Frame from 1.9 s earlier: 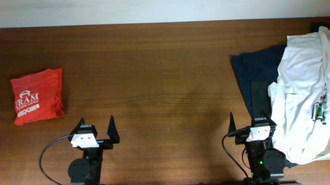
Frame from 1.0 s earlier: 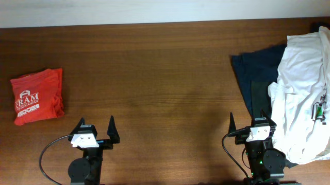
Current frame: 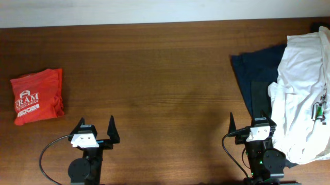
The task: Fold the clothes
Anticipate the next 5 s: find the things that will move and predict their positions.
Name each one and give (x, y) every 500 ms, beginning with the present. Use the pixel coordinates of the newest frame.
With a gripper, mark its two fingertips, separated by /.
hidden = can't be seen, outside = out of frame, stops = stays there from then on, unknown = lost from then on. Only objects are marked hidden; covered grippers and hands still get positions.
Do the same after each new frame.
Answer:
white t-shirt with robot print: (304, 98) (304, 98) (304, 98) (304, 98) (304, 98) (303, 96) (288, 90) (244, 93) (246, 94) (248, 96) (238, 94)
robot's left gripper: (84, 119)/(110, 118) (84, 119)/(111, 118) (82, 105)/(110, 102) (87, 101)/(113, 99) (87, 101)/(113, 99) (87, 101)/(113, 99) (87, 101)/(113, 99) (87, 101)/(113, 98) (116, 104)/(137, 104) (159, 94)/(177, 104) (184, 100)/(189, 104)
robot's right gripper: (232, 113)/(259, 110) (235, 114)/(263, 113) (235, 100)/(263, 98) (280, 91)/(304, 103) (282, 93)/(297, 103) (290, 100)/(290, 100) (236, 70)/(236, 70) (149, 89)/(150, 88) (209, 77)/(233, 77) (218, 88)/(242, 90) (245, 94)/(270, 105)

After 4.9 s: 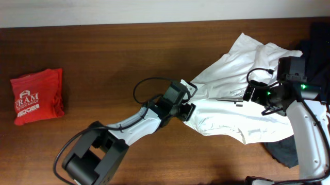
white t-shirt with robot print: (249, 97) (196, 86) (172, 81) (163, 81) (155, 81) (151, 81) (151, 81) (152, 81) (147, 82) (144, 82) (144, 82)
robot's left gripper: (182, 98)/(194, 106) (151, 83)/(151, 83) (113, 93)/(132, 88) (133, 116)/(146, 112) (113, 110)/(113, 110) (103, 121)/(123, 109) (119, 118)/(132, 113) (126, 115)/(126, 115) (86, 115)/(86, 115) stops
robot's right gripper: (245, 94)/(270, 104) (245, 95)/(270, 105) (245, 96)/(270, 106) (245, 96)/(270, 106) (245, 96)/(270, 106) (244, 97)/(269, 107) (244, 97)/(269, 107) (244, 97)/(269, 107) (226, 87)/(246, 95) (211, 83)/(224, 88) (211, 83)/(220, 87)

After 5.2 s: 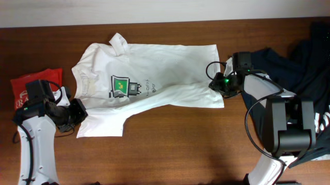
white t-shirt with robot print: (144, 82) (144, 82) (144, 82) (145, 80) (148, 58) (157, 73) (152, 32) (156, 53) (161, 75) (158, 84) (156, 87)
robot's left gripper: (86, 113)/(86, 113) (86, 113)/(86, 113) (86, 113)/(86, 113) (85, 111)/(85, 111) (63, 55)/(63, 55) (21, 43)/(21, 43) outside (79, 55)/(79, 55) (105, 110)/(105, 110) (83, 124)/(83, 124) (78, 100)/(78, 100)
robot's right gripper: (209, 85)/(214, 88) (214, 84)/(221, 87) (213, 84)/(219, 87) (216, 86)/(216, 86) (246, 50)/(246, 50) (294, 32)/(295, 32) outside (252, 53)/(252, 53) (243, 105)/(243, 105) (245, 120)/(245, 120) (243, 94)/(243, 94)

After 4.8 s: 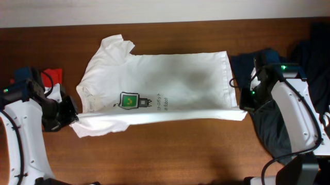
white t-shirt with robot print: (156, 88) (155, 85) (155, 83) (155, 81) (155, 81) (155, 81) (155, 81) (152, 86) (148, 90) (148, 90) (152, 95)
robot's left gripper: (78, 117)/(78, 117) (93, 86)/(93, 86) (88, 77)/(98, 73) (123, 97)/(134, 95) (128, 95)/(128, 95) (117, 88)/(129, 88) (81, 110)/(96, 104) (83, 115)/(85, 114) (73, 133)/(87, 126) (71, 133)/(88, 125) (78, 130)/(83, 128)
robot's right gripper: (246, 108)/(246, 108) (239, 83)/(240, 83) (233, 79)/(240, 80) (232, 106)/(237, 107) (232, 108)/(237, 109) (232, 108)/(237, 109) (230, 109)/(237, 110) (232, 112)/(237, 113) (228, 114)/(236, 116) (226, 110)/(236, 111) (236, 118)/(237, 118)

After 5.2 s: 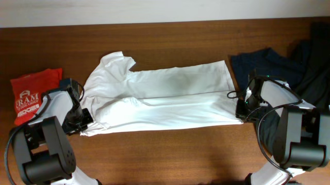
white t-shirt with robot print: (155, 98) (156, 100) (156, 100) (156, 100) (156, 100) (156, 100) (156, 100) (156, 100) (156, 101) (160, 114) (163, 117)
robot's left gripper: (81, 130)/(82, 130) (71, 128)/(82, 123) (105, 51)/(122, 54) (109, 57)/(122, 60) (112, 60)/(115, 60) (112, 70)/(114, 70) (107, 68)/(107, 68) (110, 62)/(121, 63) (108, 67)/(108, 67) (98, 95)/(98, 95) (102, 121)/(102, 121)
robot's right gripper: (243, 121)/(243, 121) (242, 118)/(250, 121) (234, 95)/(247, 100) (233, 95)/(247, 99) (229, 65)/(241, 67) (216, 64)/(226, 65) (225, 72)/(225, 72) (227, 68)/(227, 69) (228, 72)/(229, 72) (244, 94)/(244, 94) (249, 105)/(253, 105)

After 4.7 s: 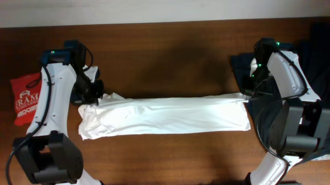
white t-shirt with robot print: (162, 116) (163, 117) (164, 118) (164, 118) (164, 118) (164, 118) (164, 118) (162, 117) (160, 116) (157, 116) (155, 116)
robot's left gripper: (98, 102)/(98, 102) (100, 124)/(103, 123) (115, 102)/(123, 101) (104, 120)/(114, 119) (91, 122)/(102, 118) (86, 113)/(101, 108) stops
robot's right gripper: (247, 99)/(248, 99) (249, 106)/(254, 107) (245, 103)/(251, 105) (239, 110)/(251, 112) (234, 111)/(254, 114) (230, 117)/(248, 118) (231, 118)/(246, 120) (248, 111)/(248, 111) (197, 103)/(198, 103) (182, 112)/(183, 112) (174, 114)/(180, 112)

